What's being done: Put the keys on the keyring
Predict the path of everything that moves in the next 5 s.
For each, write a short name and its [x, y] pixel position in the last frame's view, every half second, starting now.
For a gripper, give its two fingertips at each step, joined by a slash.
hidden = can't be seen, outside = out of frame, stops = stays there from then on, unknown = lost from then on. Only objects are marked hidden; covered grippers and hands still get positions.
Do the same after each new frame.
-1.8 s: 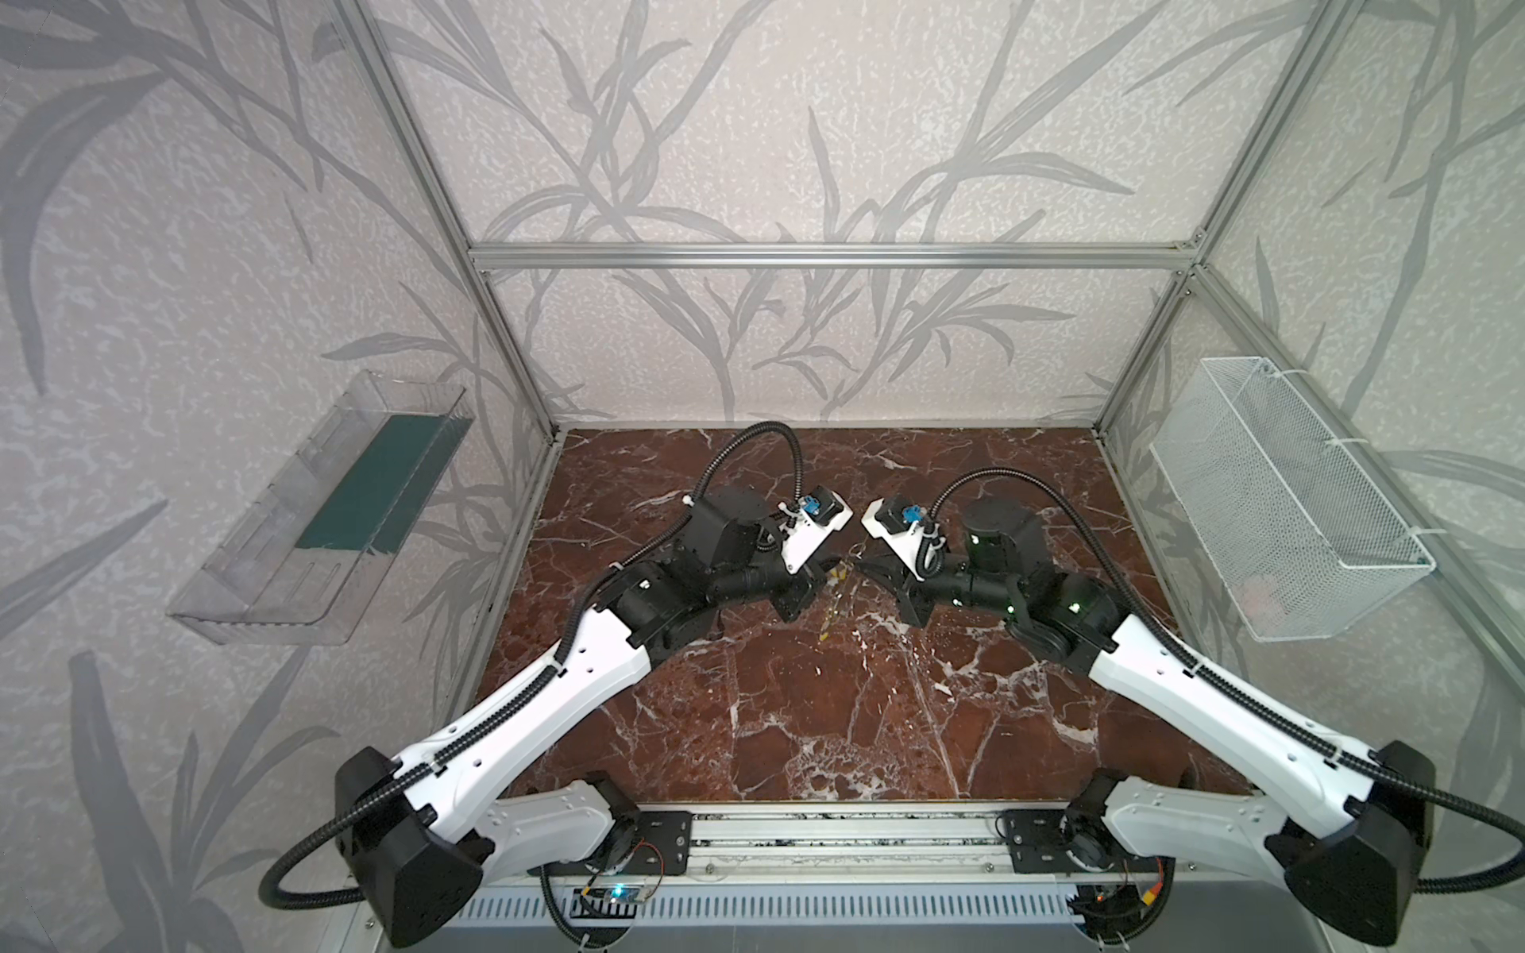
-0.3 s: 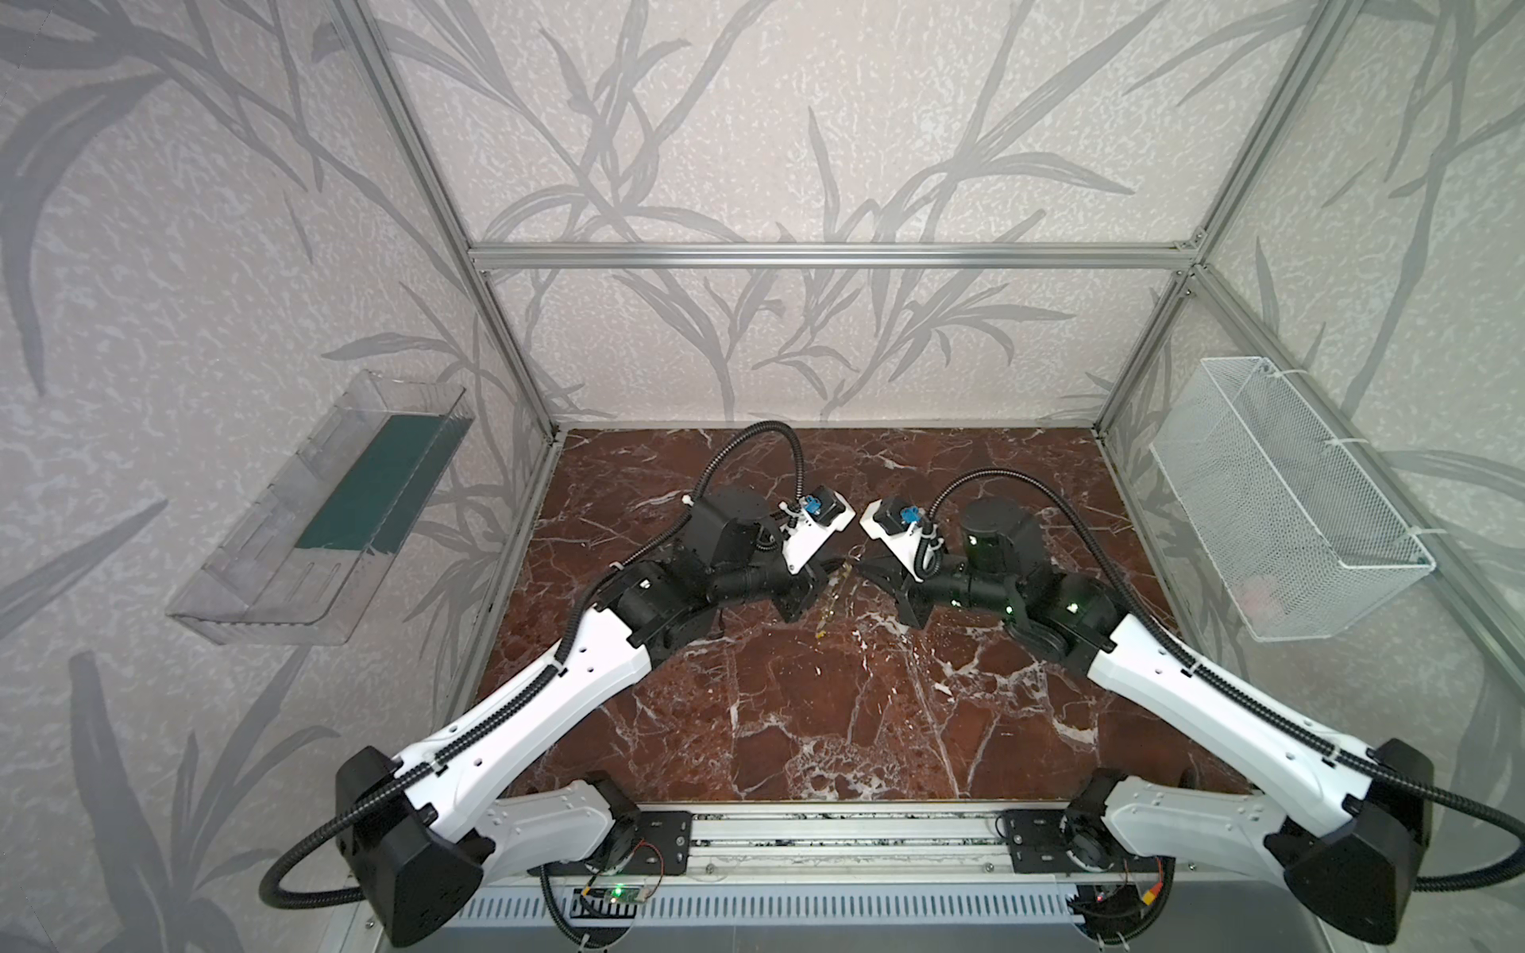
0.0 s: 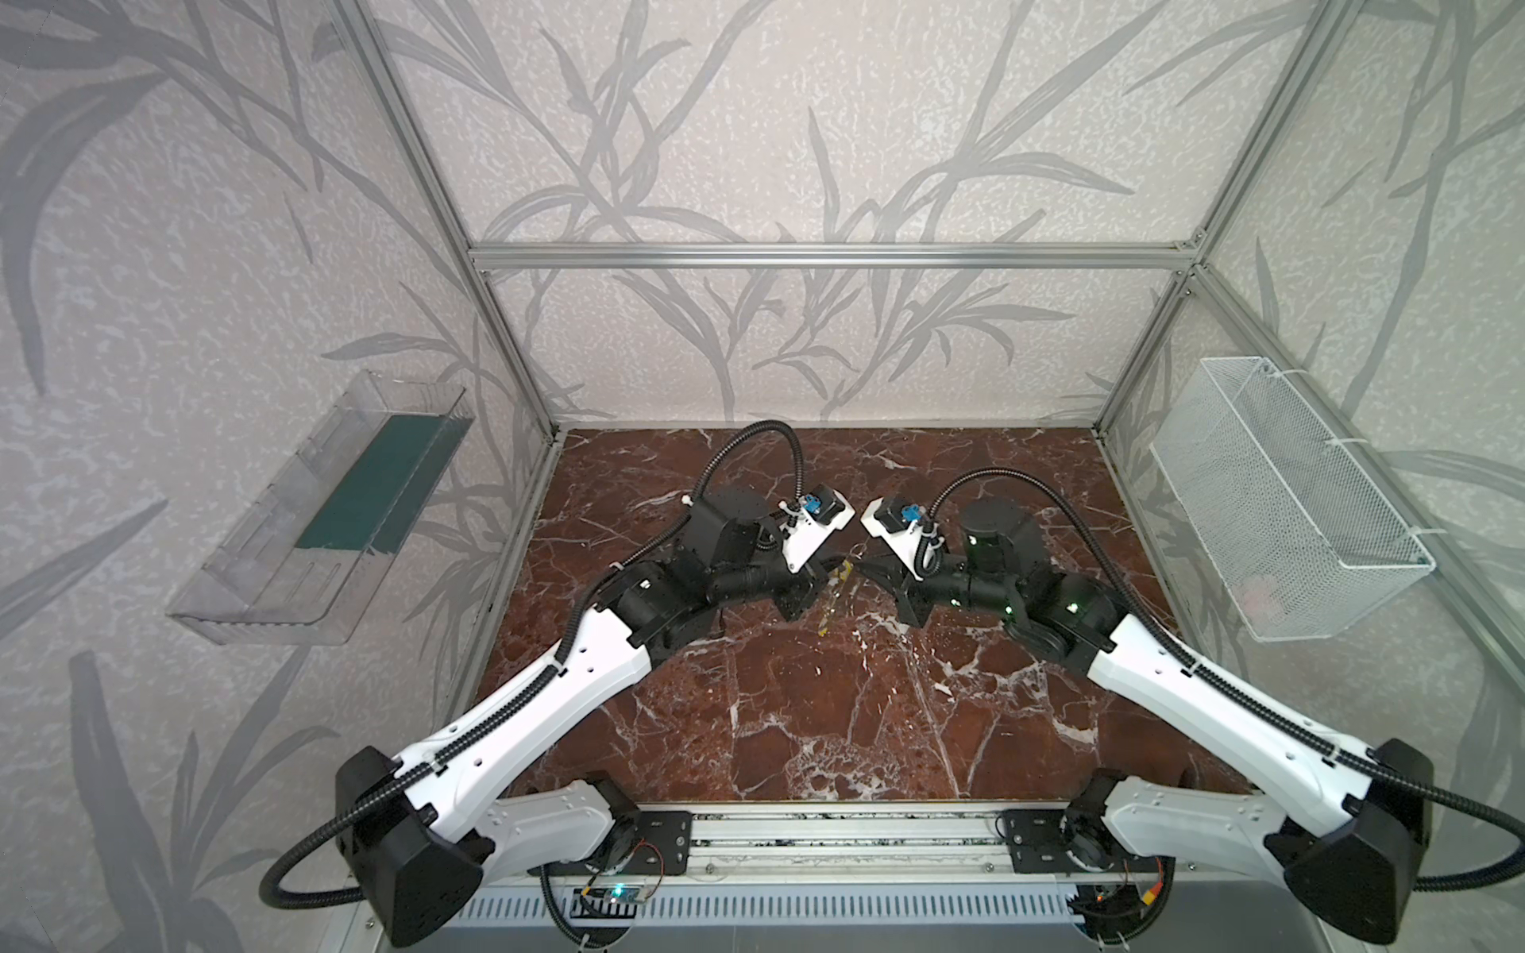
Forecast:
keyring with yellow-tagged keys: [836, 591] [836, 591] [834, 591] [834, 591] [836, 591] [841, 588] [842, 580] [855, 533] [851, 519] stops
robot's left gripper: [844, 559]/[845, 559] [845, 560]/[845, 560] [845, 557]/[845, 557] [846, 558]/[846, 558] [848, 561]/[848, 561] [848, 562]/[848, 563] [852, 560]/[852, 560] [842, 529]/[859, 545] [850, 478]/[862, 485] [865, 479]/[869, 482] [869, 484]/[869, 484]
robot's right gripper: [855, 565]/[855, 565] [855, 564]/[855, 564] [855, 564]/[855, 564] [855, 564]/[855, 564] [854, 565]/[854, 565] [857, 558]/[857, 558] [858, 548]/[858, 548] [871, 510]/[871, 510] [873, 489]/[873, 489] stops

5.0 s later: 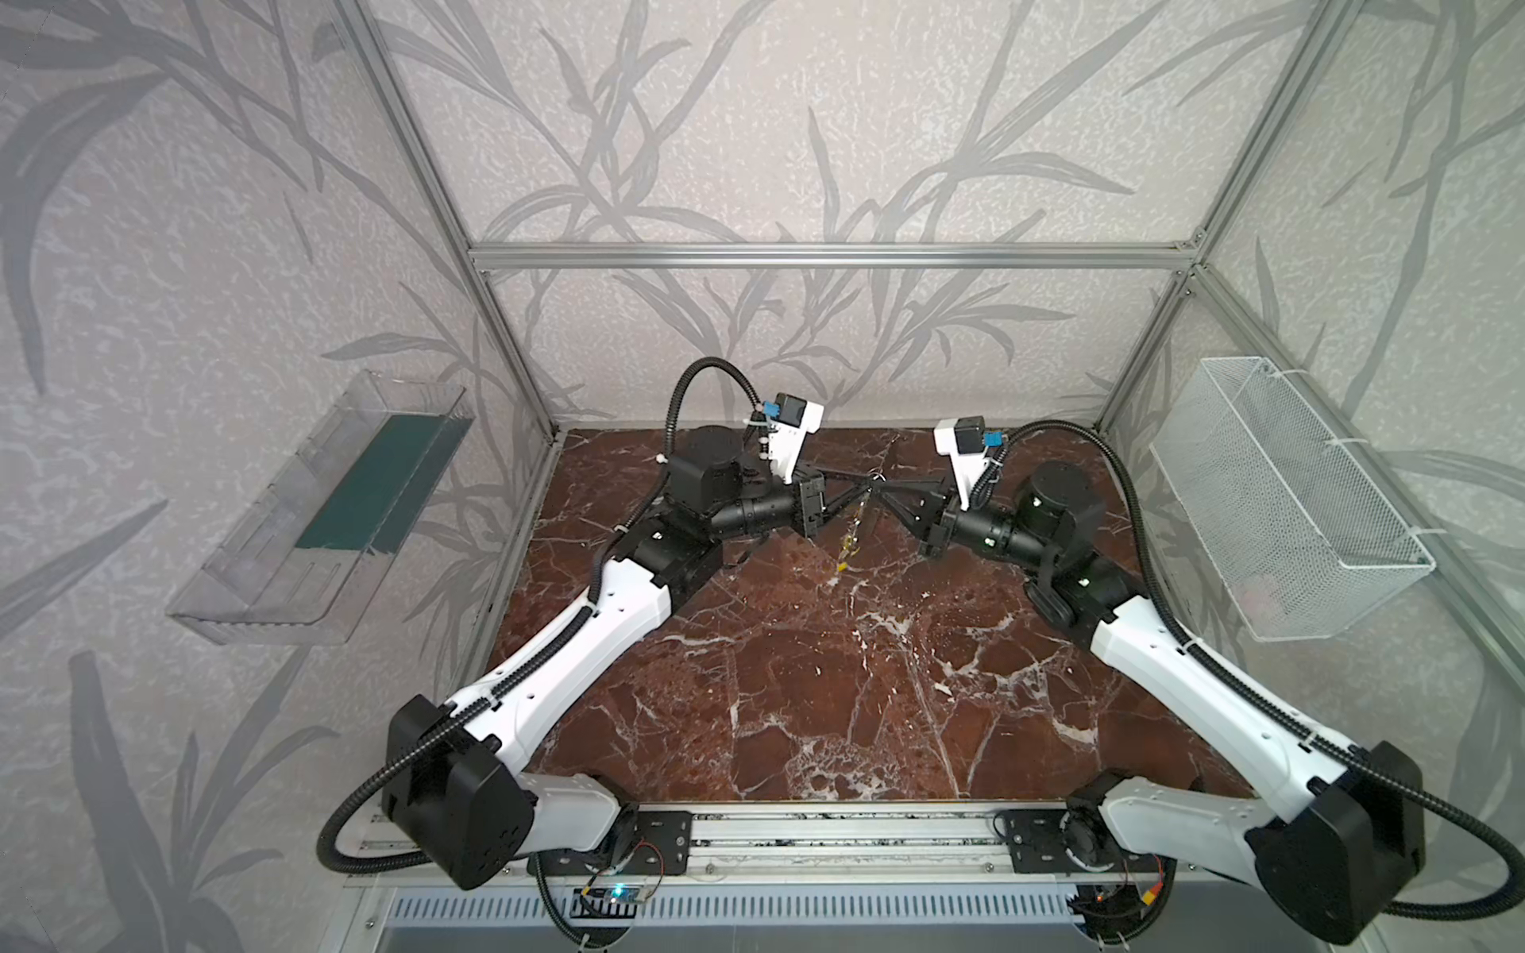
keyring with yellow-tagged keys: [858, 519] [863, 521] [864, 532] [866, 553] [863, 564] [857, 569] [854, 559] [856, 533] [861, 516] [867, 515] [875, 518]
robot's left gripper: [869, 484]/[869, 484] [869, 487]/[869, 487] [856, 510]/[856, 510] [850, 522]/[850, 522] [852, 529]/[852, 529] [851, 530]/[851, 531] [835, 503]/[848, 517] [839, 499]/[852, 511] [851, 508]/[854, 511] [857, 513]/[857, 513] [876, 517]/[877, 518]
robot's right gripper: [872, 489]/[872, 489] [876, 493]/[881, 486] [885, 496]/[891, 486] [868, 523]/[871, 512] [855, 531]/[857, 523] [854, 532]/[854, 532] [857, 529]/[857, 529] [862, 495]/[862, 495] [865, 490]/[865, 490] stops

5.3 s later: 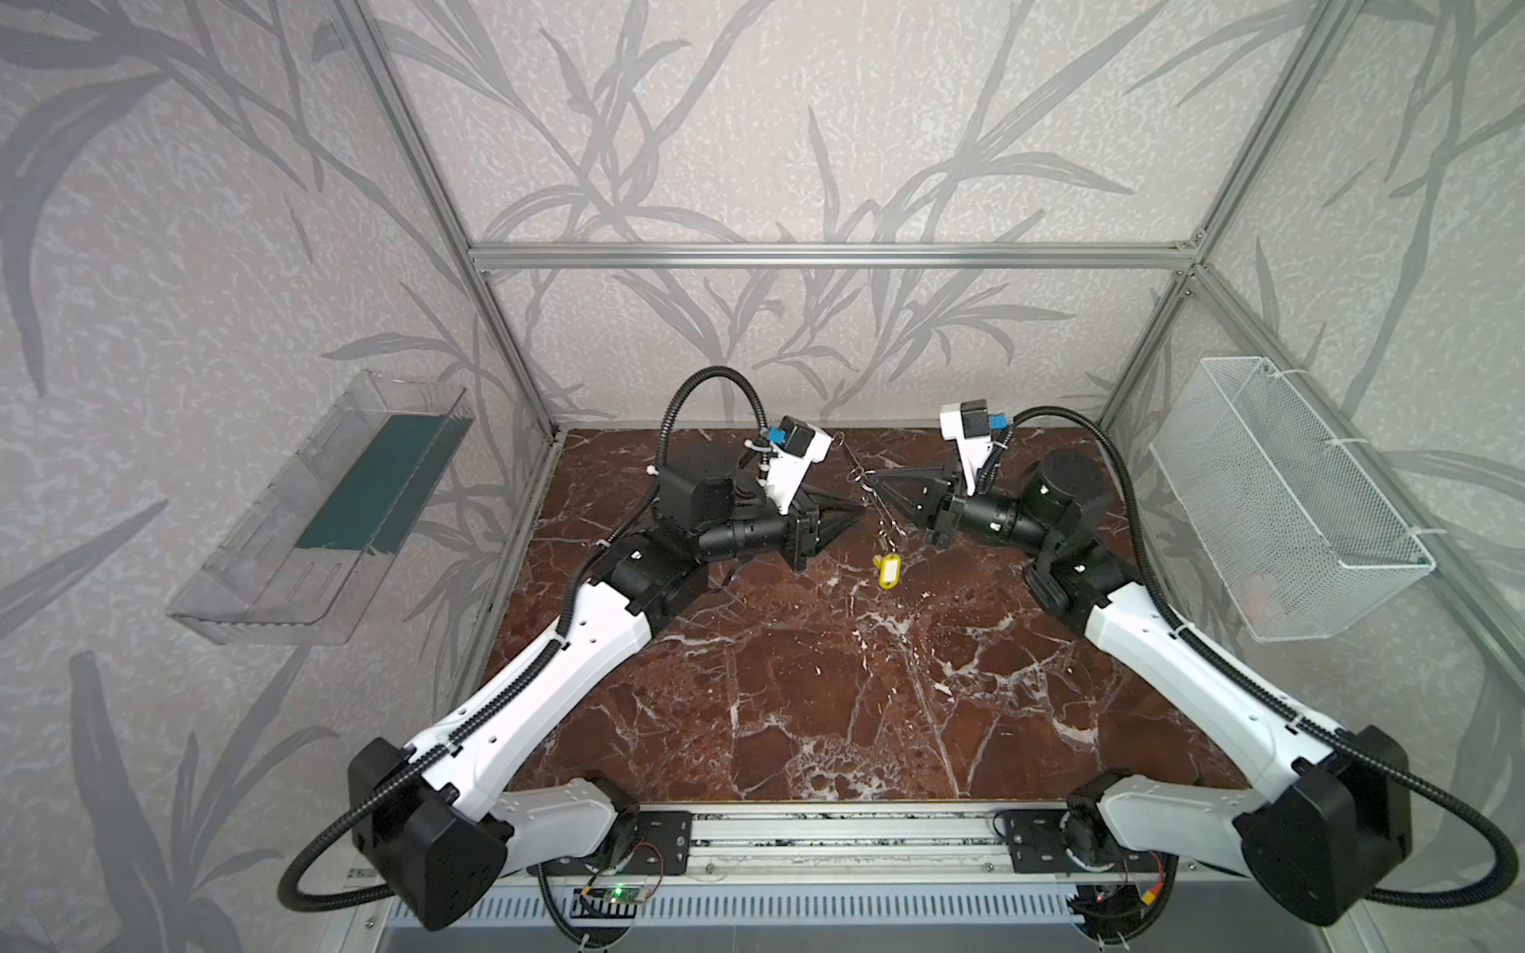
keyring with yellow-tagged keys: [879, 522] [877, 519] [875, 516] [875, 515] [866, 527] [857, 552] [855, 572] [853, 593] [849, 600] [844, 590] [855, 536]
robot's left gripper: [856, 505]/[861, 510] [860, 476]/[866, 481] [868, 475]/[873, 479] [875, 480]/[875, 480] [869, 499]/[869, 499] [855, 526]/[855, 526] [852, 555]/[852, 555] [856, 563]/[856, 563] [857, 567]/[857, 567] [855, 529]/[861, 538] [847, 498]/[858, 509]
robot's right gripper: [872, 476]/[872, 476] [875, 475]/[875, 475] [878, 473]/[878, 473] [881, 473]/[881, 473] [889, 487]/[892, 479] [893, 521]/[896, 512] [866, 557]/[869, 544] [861, 566]/[862, 558] [859, 569]/[859, 569] [861, 557]/[861, 557] [885, 500]/[885, 500]

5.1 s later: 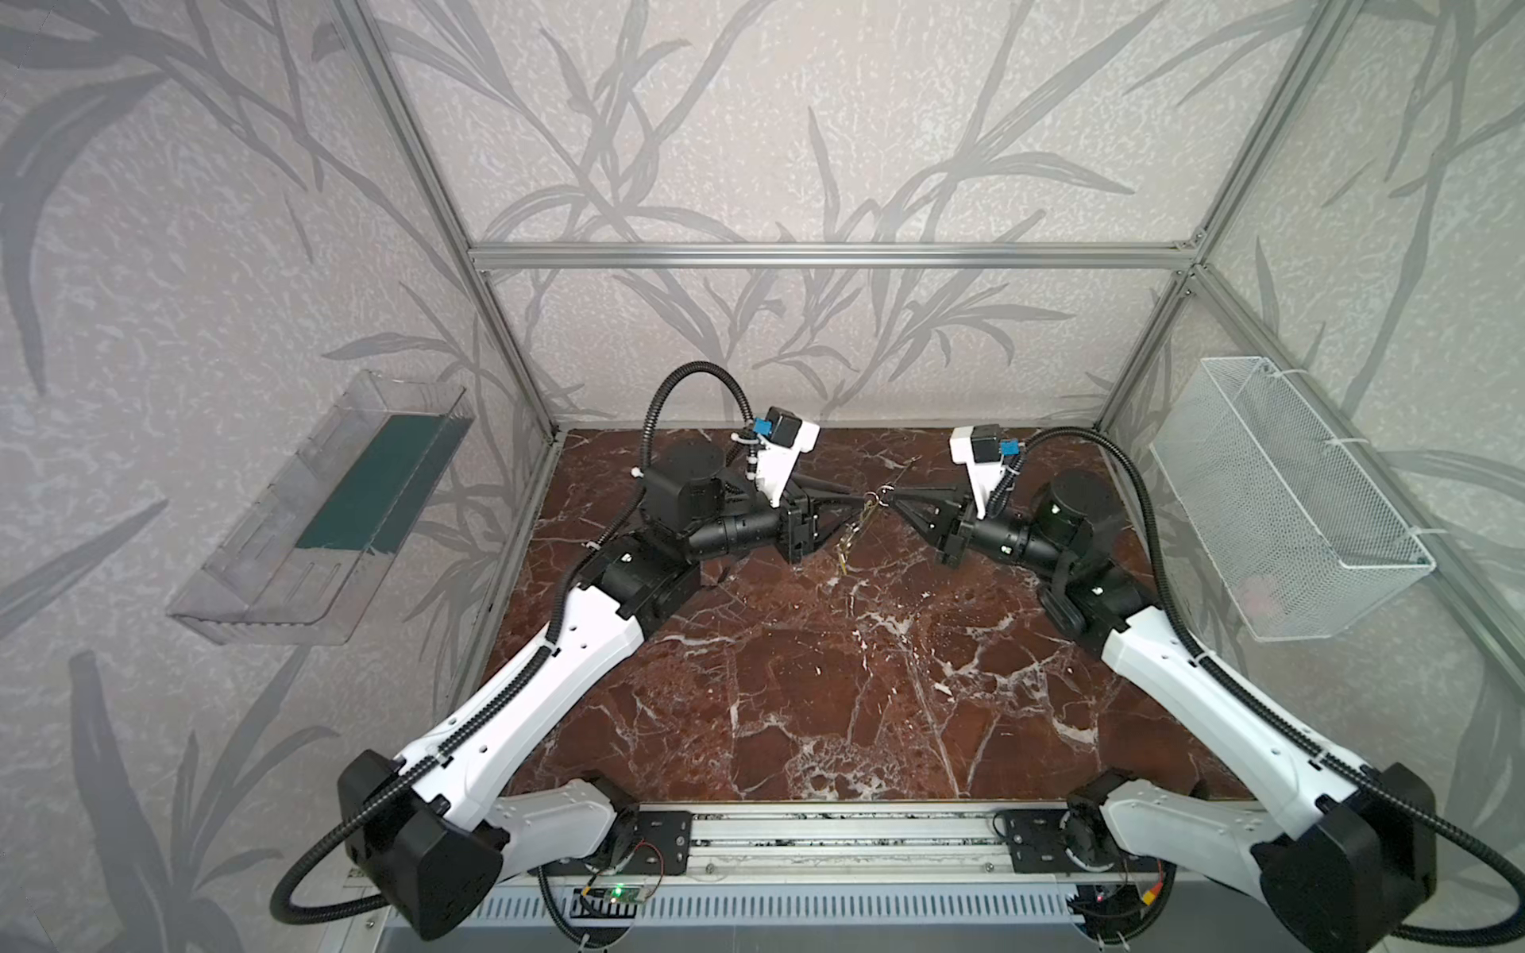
keyring with yellow-tagged keys: [858, 524] [860, 528] [862, 531] [868, 537] [873, 542] [871, 538] [874, 527] [877, 519] [878, 518] [882, 520] [890, 521]
robot's left gripper: [849, 492]/[861, 503] [864, 493]/[867, 496] [869, 498]/[869, 498] [879, 505]/[879, 505] [887, 539]/[887, 539] [847, 491]/[854, 497] [866, 476]/[872, 482] [871, 483]/[873, 486] [872, 491]/[873, 492] [875, 498]/[875, 498] [879, 501]/[882, 504]

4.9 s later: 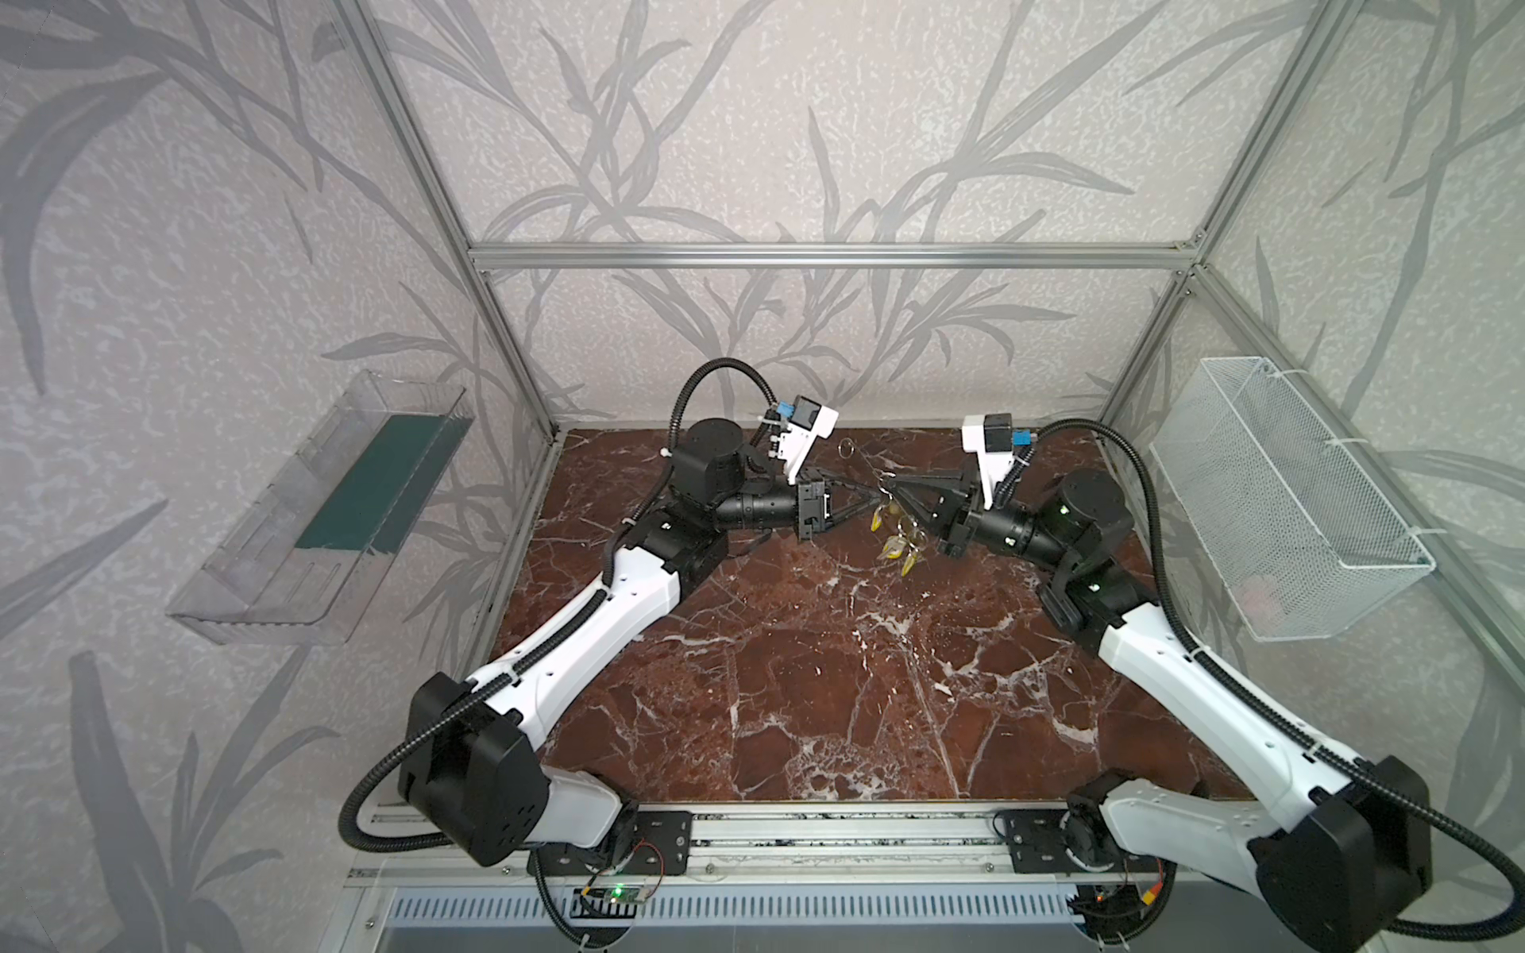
keyring with yellow-tagged keys: [893, 522] [877, 519] [879, 525] [882, 531] [884, 538] [876, 571] [869, 585] [868, 585] [870, 584] [872, 587] [858, 586]
robot's left gripper: [880, 499]/[881, 500] [864, 486]/[870, 491] [871, 476]/[876, 481] [881, 485]/[882, 486] [876, 505]/[876, 505] [861, 529]/[861, 529] [855, 542]/[855, 542] stops
robot's right gripper: [887, 482]/[887, 482] [886, 482]/[886, 482] [886, 482]/[886, 482] [886, 482]/[886, 482] [889, 489]/[892, 481] [898, 509]/[901, 500] [891, 526]/[893, 516] [883, 532]/[885, 522] [866, 540]/[867, 529] [860, 546]/[861, 537] [858, 550]/[858, 550]

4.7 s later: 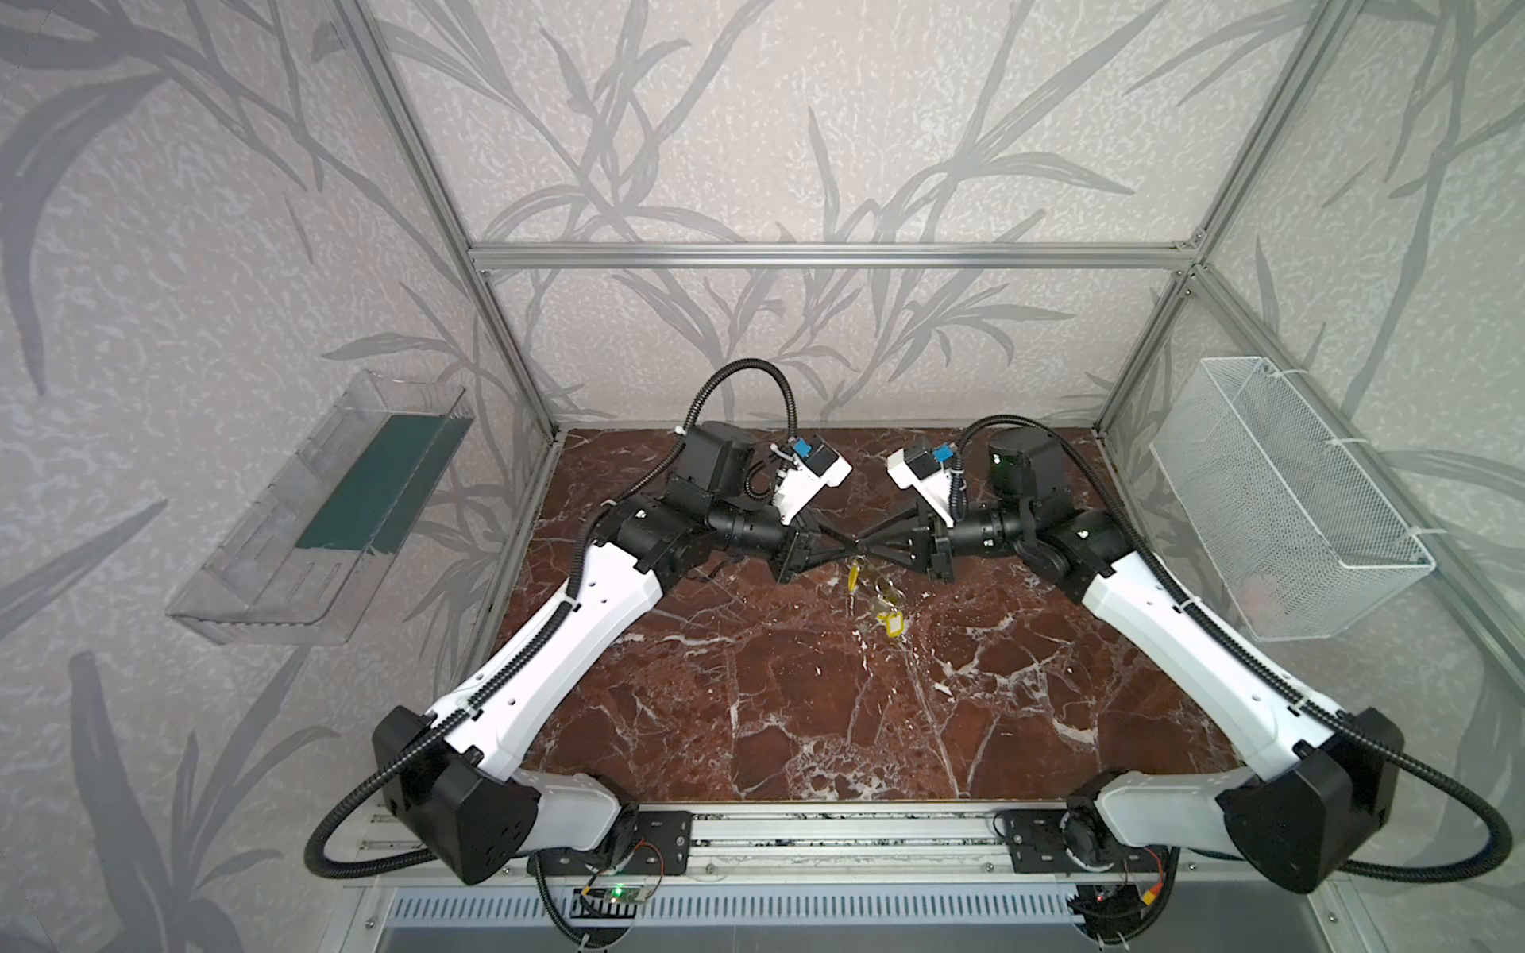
keyring with yellow-tagged keys: [872, 588] [848, 585] [851, 563] [871, 532] [889, 508] [885, 513] [878, 517] [879, 520] [876, 525] [874, 531] [874, 541]
robot's left gripper: [857, 548]/[857, 548] [855, 552]/[855, 552] [844, 522]/[852, 533] [838, 499]/[850, 510] [856, 502]/[869, 516] [871, 503]/[883, 516] [871, 500]/[880, 508] [875, 503]/[875, 503] [869, 504]/[870, 504] stops
robot's right gripper: [858, 549]/[858, 541] [858, 550]/[858, 550] [870, 526]/[870, 526] [887, 470]/[887, 470] [889, 466]/[889, 466] [888, 472]/[888, 472] [888, 473]/[888, 473] [888, 474]/[888, 474] [884, 484]/[884, 484] [887, 494]/[887, 494] [888, 512]/[888, 512]

